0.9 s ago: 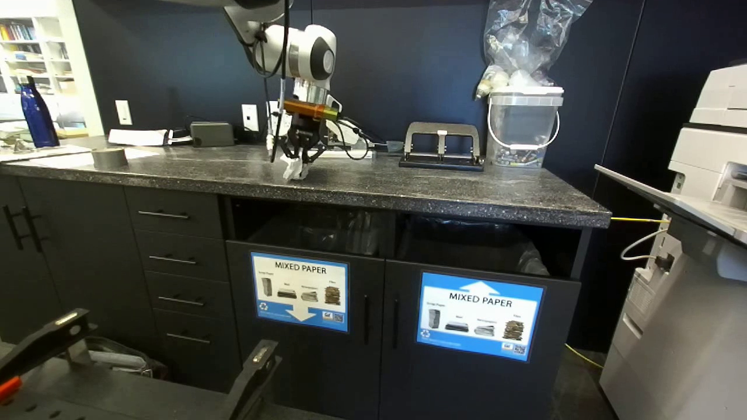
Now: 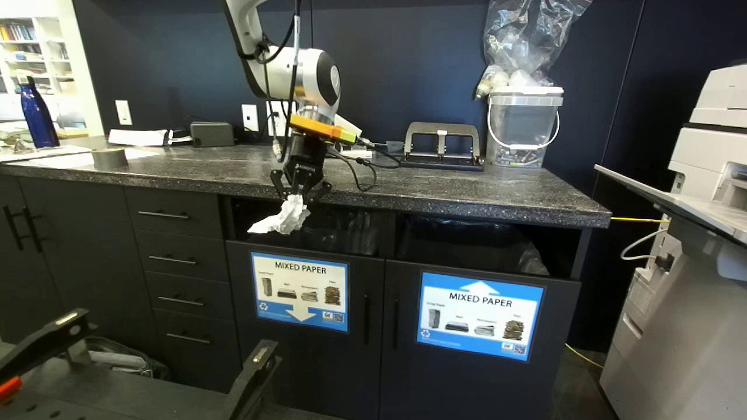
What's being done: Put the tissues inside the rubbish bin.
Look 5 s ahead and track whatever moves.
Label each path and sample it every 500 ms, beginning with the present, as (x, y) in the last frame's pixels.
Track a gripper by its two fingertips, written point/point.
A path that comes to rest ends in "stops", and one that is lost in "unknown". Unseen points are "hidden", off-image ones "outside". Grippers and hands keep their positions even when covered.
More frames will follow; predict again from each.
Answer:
crumpled white tissue: (284, 218) (279, 248) (279, 261) hidden hidden hidden hidden hidden hidden hidden hidden
gripper: (298, 221)/(295, 221) (288, 256)/(285, 256) (284, 266)/(281, 266) (280, 271)/(277, 270) (293, 252)/(291, 251) (312, 236)/(309, 236) (317, 236)/(315, 236) (307, 235)/(305, 234) (305, 234)/(292, 229) (310, 231)/(283, 224) (324, 223)/(295, 221)

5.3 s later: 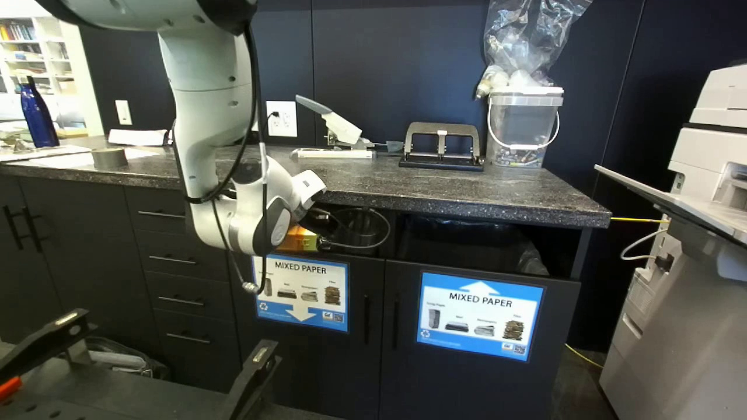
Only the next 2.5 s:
gripper: (331, 229)/(301, 229) (332, 226)/(298, 228) (337, 209)/(295, 209) (357, 155)/(303, 155) (358, 88)/(290, 84) (307, 40)/(230, 33)

